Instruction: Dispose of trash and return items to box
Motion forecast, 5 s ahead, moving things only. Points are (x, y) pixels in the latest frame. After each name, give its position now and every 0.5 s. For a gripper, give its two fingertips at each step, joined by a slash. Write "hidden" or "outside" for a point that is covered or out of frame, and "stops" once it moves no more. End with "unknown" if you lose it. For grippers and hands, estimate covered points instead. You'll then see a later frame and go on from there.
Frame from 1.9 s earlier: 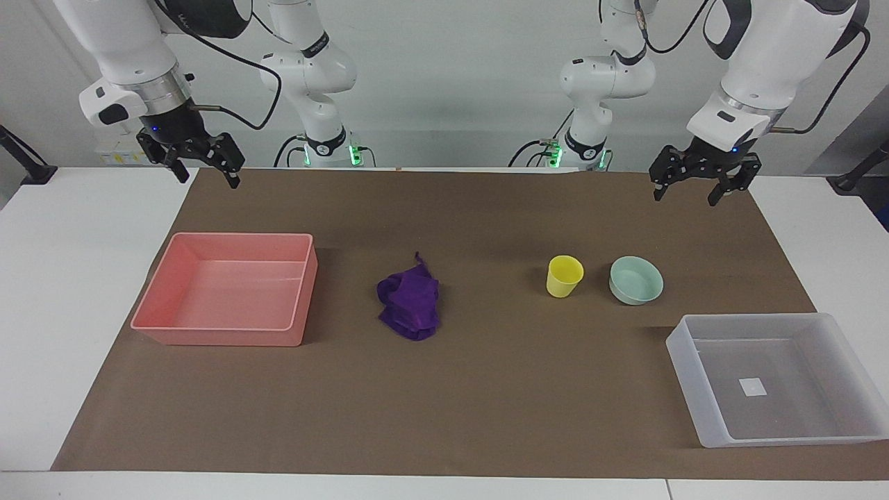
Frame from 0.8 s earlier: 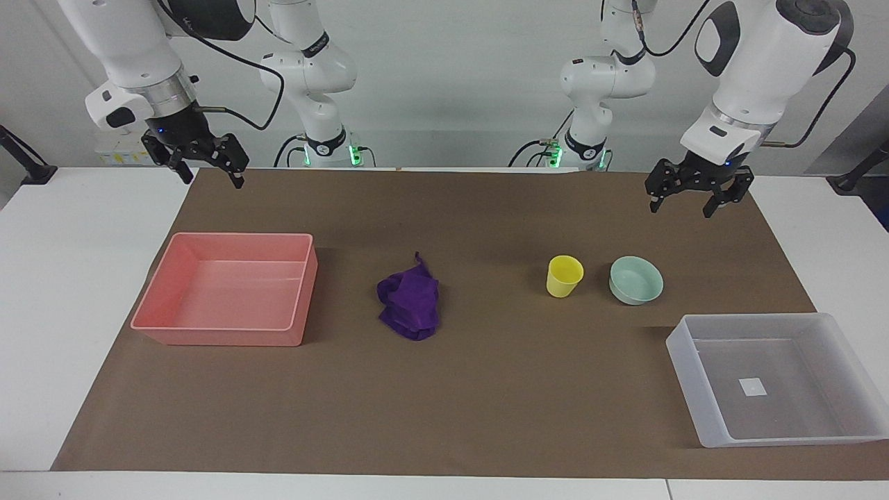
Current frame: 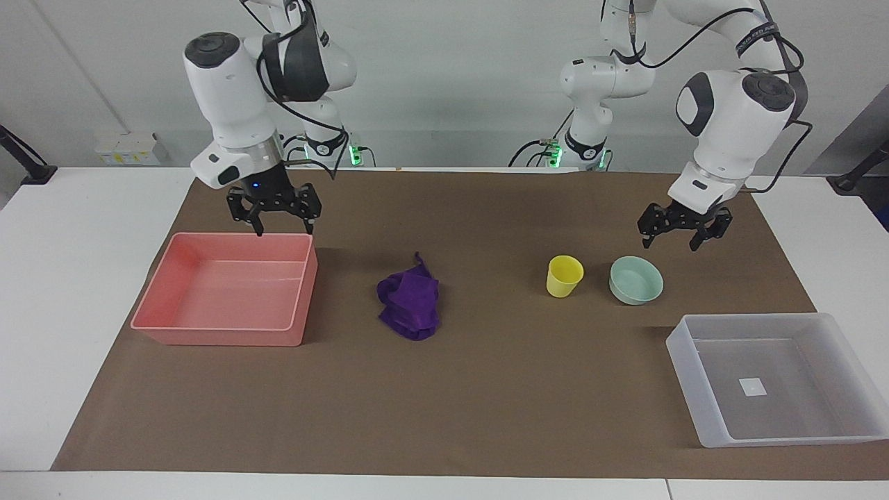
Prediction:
purple cloth: (410, 301) (410, 301) (410, 301) (410, 301) (411, 307) (411, 308) (407, 306) (398, 292) (375, 267) (303, 258) (251, 264)
pale green bowl: (636, 281) (636, 281) (636, 281) (636, 281) (628, 282) (637, 283) (673, 283) (715, 301) (756, 331) (772, 358) (768, 371)
robot's left gripper: (648, 246)/(692, 248) (645, 265)/(685, 266) (643, 277)/(681, 277) (640, 285)/(669, 285) (647, 286)/(652, 286) (660, 283)/(661, 283) (695, 280)/(696, 280) (740, 297)/(741, 297) (783, 324)/(785, 324) (799, 354)/(800, 354) (794, 366)/(795, 366)
robot's right gripper: (262, 233)/(308, 231) (330, 272)/(373, 269) (372, 289)/(413, 285) (393, 303)/(432, 298) (398, 306)/(436, 299) (403, 308)/(428, 303) (411, 308)/(415, 307) (395, 287)/(400, 286) (374, 256)/(378, 255) (303, 245)/(308, 245) (220, 249)/(225, 249)

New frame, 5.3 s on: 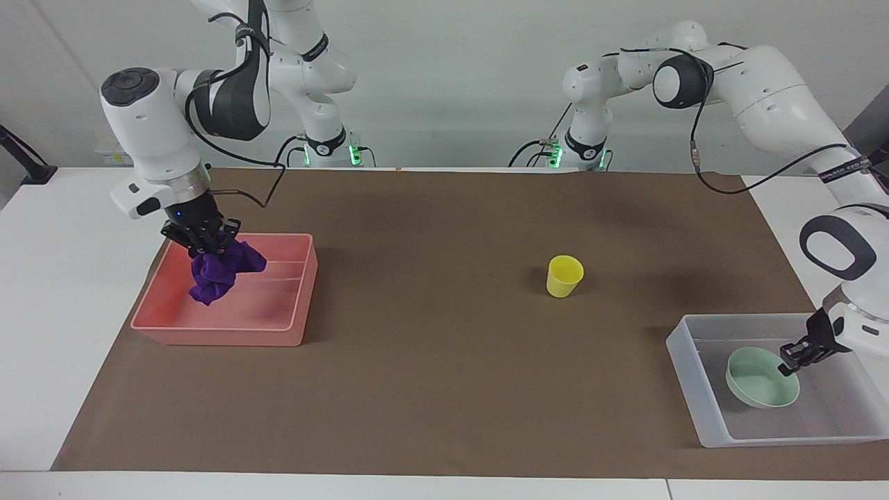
purple cloth: (222, 269) (233, 282) (241, 288) (246, 292) stops
yellow cup: (564, 276) (564, 276) (564, 276) (564, 276) (564, 276) (564, 276) (564, 276) (564, 276) (574, 281) (594, 290) (652, 306)
robot's left gripper: (786, 372)/(786, 372) (781, 373)/(783, 373) (771, 373)/(800, 366) (750, 338)/(791, 337) (686, 306)/(728, 307) (605, 295)/(645, 298) (575, 280)/(614, 286) (565, 283)/(596, 288) (581, 288)/(583, 288) (620, 296)/(622, 296) (695, 312)/(697, 312)
robot's right gripper: (214, 260)/(219, 260) (226, 275)/(230, 275) (234, 286)/(239, 286) (225, 289)/(248, 289) (210, 274)/(253, 276) (205, 237)/(251, 243) (194, 195)/(242, 201) (191, 170)/(239, 176) (197, 173)/(244, 179) stops

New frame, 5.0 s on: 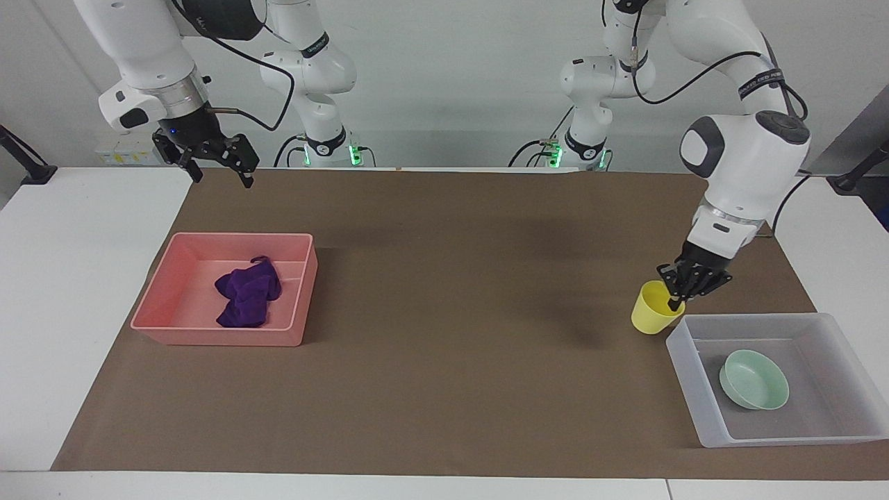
yellow cup: (657, 307) (740, 330) (782, 346) (775, 357) (757, 366) stops
robot's left gripper: (702, 313)/(704, 313) (784, 330)/(785, 330) (808, 348)/(809, 348) (791, 363)/(792, 363) (772, 366)/(773, 365) (761, 366)/(783, 363) (750, 335)/(795, 336) (697, 288)/(744, 293) (679, 257)/(727, 264) (691, 229)/(742, 236) (675, 197)/(726, 204)

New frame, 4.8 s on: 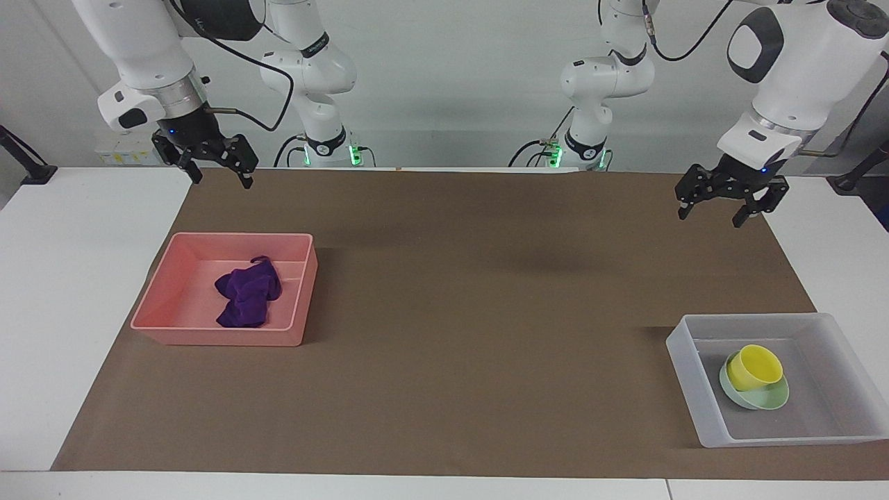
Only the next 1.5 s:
robot's left gripper: (681, 212)/(731, 219) (673, 189)/(725, 195) (667, 184)/(717, 187) unknown

